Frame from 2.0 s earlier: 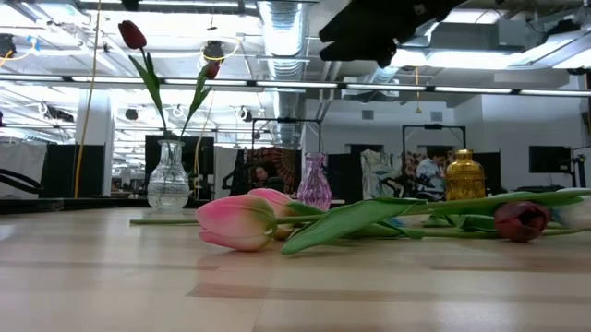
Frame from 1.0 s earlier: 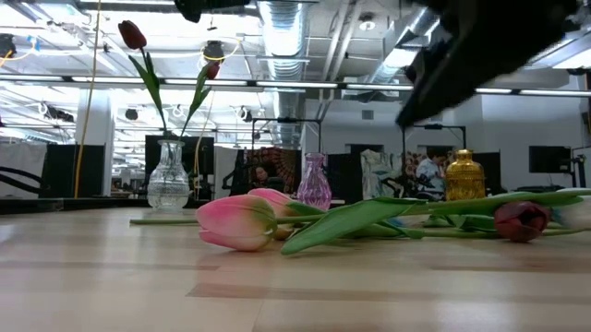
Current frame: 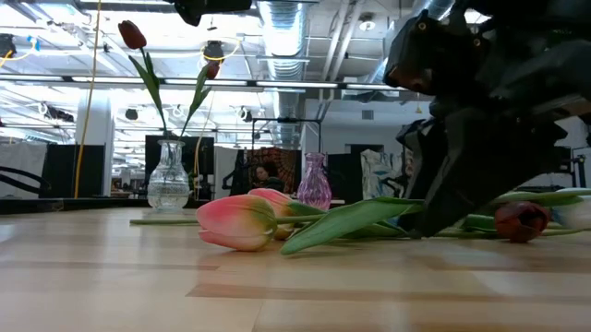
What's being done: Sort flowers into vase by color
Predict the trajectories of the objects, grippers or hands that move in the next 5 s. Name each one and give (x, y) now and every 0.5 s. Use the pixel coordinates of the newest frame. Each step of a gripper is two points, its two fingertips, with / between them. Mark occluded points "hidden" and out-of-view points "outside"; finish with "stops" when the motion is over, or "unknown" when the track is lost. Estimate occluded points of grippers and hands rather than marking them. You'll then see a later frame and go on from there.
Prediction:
pink tulip: (346, 218) (344, 207) (349, 157) (355, 107) (362, 68) (362, 32) (360, 23) (361, 22) (361, 21) (356, 22) (343, 23)
robot's left gripper: (250, 3)/outside (250, 3)/outside (250, 4)/outside (250, 4)/outside outside outside outside outside outside outside (362, 14)/(362, 14)
robot's right gripper: (420, 227)/(404, 224) (399, 202)/(396, 202) (363, 131)/(362, 132) (334, 52)/(334, 53) (345, 65)/(345, 66) (341, 13)/(341, 15) (341, 3)/(341, 5) outside/(341, 2) (342, 2)/(342, 4) (340, 7)/(341, 17) (352, 24)/(357, 38)

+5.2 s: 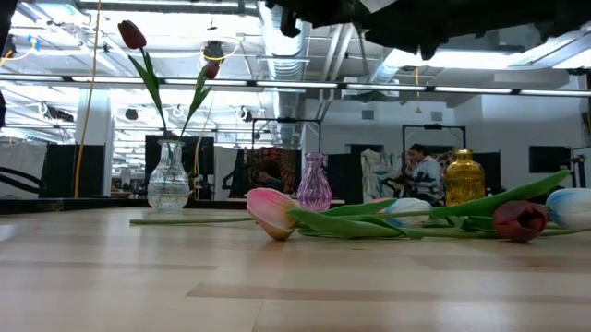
pink tulip: (338, 22) (336, 20) (324, 24) (319, 48) (316, 62) (309, 89) (300, 92) stops
robot's left gripper: (364, 16)/(364, 16) (347, 26)/(347, 26) (334, 24)/(334, 24) (328, 43)/(328, 43) (321, 56)/(322, 56) (311, 68)/(322, 66) (290, 50)/(300, 46) (261, 47)/(268, 43) (257, 76)/(263, 72) (261, 74)/(268, 68) (261, 74)/(268, 68)
robot's right gripper: (365, 23)/(368, 36) (387, 43)/(385, 54) (390, 55)/(388, 66) (390, 55)/(388, 66) (390, 55)/(388, 66) (390, 55)/(388, 66) (391, 59)/(389, 69) (392, 63)/(391, 72) (440, 131)/(445, 133) (449, 186)/(455, 181) (437, 217)/(444, 211)

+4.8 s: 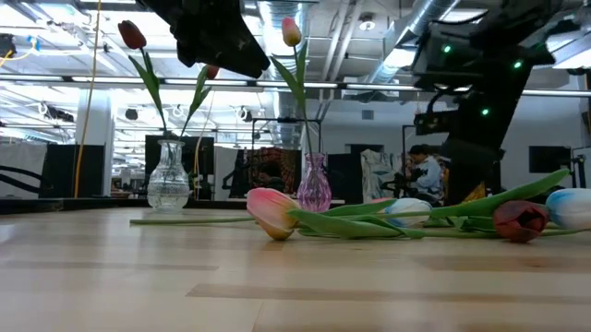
blue and white tulip: (452, 211) (452, 211) (455, 210) (448, 179) (449, 106) (453, 67) (450, 46) (446, 40) (445, 39) (453, 37) (464, 36)
robot's right gripper: (445, 209)/(452, 202) (439, 225)/(446, 219) (444, 219)/(445, 218) (428, 178)/(429, 178) (408, 63)/(409, 64) (429, 1)/(429, 2) outside outside outside outside outside

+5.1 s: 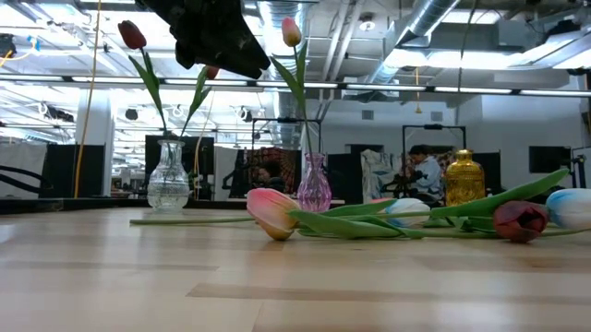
blue and white tulip: (466, 36) (471, 52) (470, 56) (467, 59) (464, 62) (466, 67) (470, 74) (477, 85) (485, 98) (489, 102) (489, 101)
robot's right gripper: outside outside outside outside outside (463, 8)/(465, 9) (466, 21)/(468, 21) (477, 42)/(489, 44) (485, 54)/(506, 57) (491, 20)/(509, 29) outside/(482, 7)

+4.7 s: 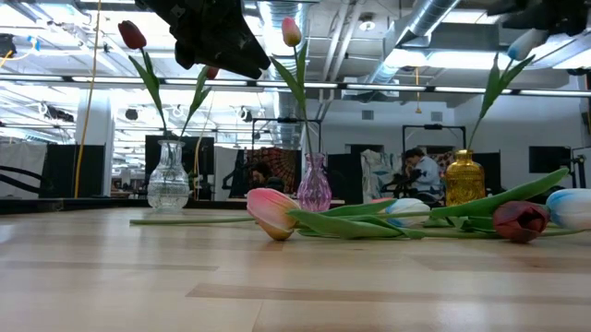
blue and white tulip: (309, 216) (309, 216) (309, 216) (309, 216) (309, 216) (309, 216) (309, 216) (308, 215) (308, 214) (311, 208) (338, 160)
robot's left gripper: (261, 75)/(268, 67) (261, 75)/(268, 67) (261, 75)/(268, 67) (289, 68)/(297, 58) (334, 135)/(345, 132) (352, 189)/(363, 189) (333, 209)/(342, 213) (324, 214)/(334, 219) (319, 222)/(322, 224) (328, 218)/(328, 218) (365, 163)/(365, 163)
robot's right gripper: (487, 8)/(502, 20) outside/(474, 2) outside outside outside outside/(471, 10) (463, 6)/(458, 21) (462, 6)/(458, 21) (462, 6)/(458, 21) (462, 4)/(458, 22) (462, 1)/(458, 26)

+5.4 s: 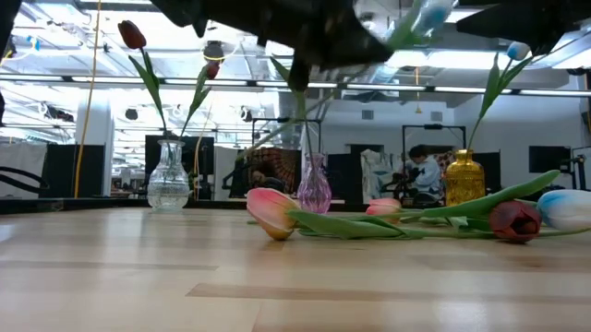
blue and white tulip: (360, 72) (356, 44) (354, 43) (355, 43) (357, 42) (368, 29) (404, 18) (443, 20) (459, 20) (450, 36) (452, 61)
robot's left gripper: (389, 59)/(389, 58) (406, 0)/outside outside outside outside (404, 10)/outside (396, 40)/(410, 23) (393, 53)/(406, 36) (393, 53)/(406, 36) (392, 55)/(406, 38) (389, 63)/(403, 47)
robot's right gripper: (458, 2)/(456, 29) outside/(424, 25) outside outside outside outside outside outside outside outside (448, 48)/(449, 48)

